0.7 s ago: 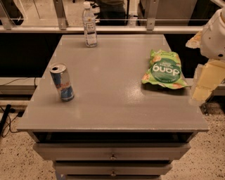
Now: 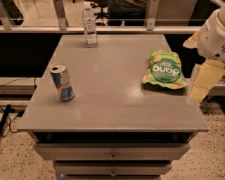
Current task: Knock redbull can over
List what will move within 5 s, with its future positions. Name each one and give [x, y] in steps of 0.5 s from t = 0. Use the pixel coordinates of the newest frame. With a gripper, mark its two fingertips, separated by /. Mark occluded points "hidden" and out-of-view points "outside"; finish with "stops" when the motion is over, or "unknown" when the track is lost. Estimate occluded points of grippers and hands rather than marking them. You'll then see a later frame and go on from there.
blue and silver Red Bull can: [62, 82] [62, 82] [62, 82] [62, 82] [62, 82] [62, 82] [62, 82] [65, 79] [67, 76] [80, 61] [93, 50]
robot gripper with yellow fingers: [192, 102]/[184, 45] [155, 103]/[152, 50] [118, 104]/[119, 55] [96, 102]/[101, 56] [82, 101]/[90, 59] [70, 100]/[82, 62] [59, 100]/[73, 65] [58, 89]/[68, 65] [56, 77]/[63, 65] [69, 63]/[76, 51] [84, 55]/[88, 41]

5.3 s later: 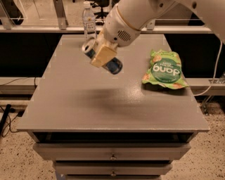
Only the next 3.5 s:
blue and silver Red Bull can: [102, 56] [110, 72] [107, 81] [99, 86] [95, 88] [93, 88] stops
robot gripper with yellow fingers: [93, 64]/[96, 49] [103, 81]/[104, 64] [99, 90]/[100, 73] [90, 96]/[92, 79] [89, 100]/[91, 74] [96, 98]/[97, 59] [117, 86]/[117, 44] [133, 78]/[132, 36]

